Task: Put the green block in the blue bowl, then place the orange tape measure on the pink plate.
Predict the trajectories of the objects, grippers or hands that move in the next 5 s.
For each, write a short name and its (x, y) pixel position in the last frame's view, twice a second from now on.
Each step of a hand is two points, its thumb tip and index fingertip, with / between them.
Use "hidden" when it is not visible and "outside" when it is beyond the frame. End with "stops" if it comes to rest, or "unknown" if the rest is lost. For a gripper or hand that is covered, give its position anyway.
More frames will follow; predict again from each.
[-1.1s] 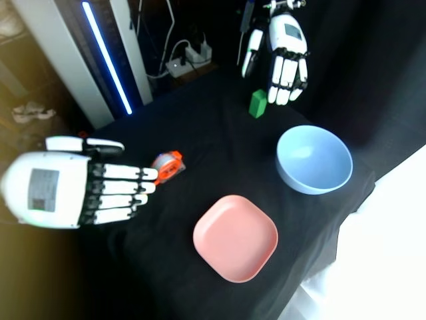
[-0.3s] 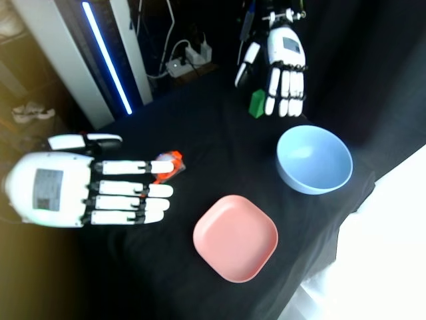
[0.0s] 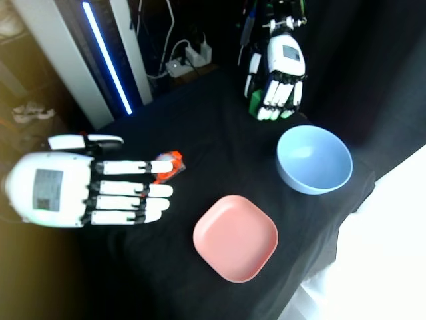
green block: (258, 103) (260, 99) (296, 97) (298, 120) (301, 143) (304, 166) stops
orange tape measure: (168, 167) (168, 167) (168, 167) (168, 167) (168, 167) (168, 167) (168, 167) (168, 165) (175, 160) (195, 181) (221, 227)
left robot hand: (122, 141)/(172, 167) (124, 143)/(172, 169) (127, 142)/(175, 164) (131, 136)/(182, 154) (135, 130)/(189, 143) (139, 123)/(196, 133) (148, 143)/(192, 149) (155, 157)/(189, 160) (162, 152)/(199, 156) (180, 171)/(223, 181) (199, 208)/(234, 229)
right robot hand: (247, 95)/(260, 118) (250, 95)/(260, 111) (282, 93)/(298, 106) (271, 89)/(296, 104) (260, 86)/(295, 101) (250, 82)/(293, 99) (245, 79)/(289, 95) (241, 76)/(285, 93) (238, 74)/(284, 94) stops

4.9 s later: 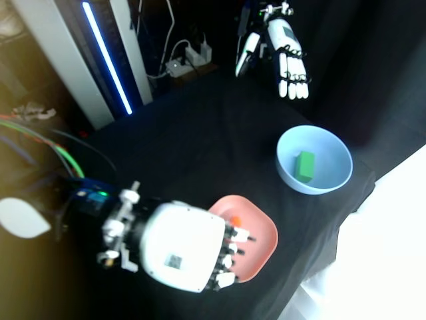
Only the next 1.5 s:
orange tape measure: (220, 227) (223, 228) (227, 228) (229, 229)
left robot hand: (208, 216)/(246, 236) (162, 174)/(184, 201) (117, 132)/(123, 166) (80, 98)/(73, 138)
right robot hand: (238, 75)/(282, 95) (236, 62)/(286, 79) (235, 48)/(290, 63) (234, 38)/(293, 50)

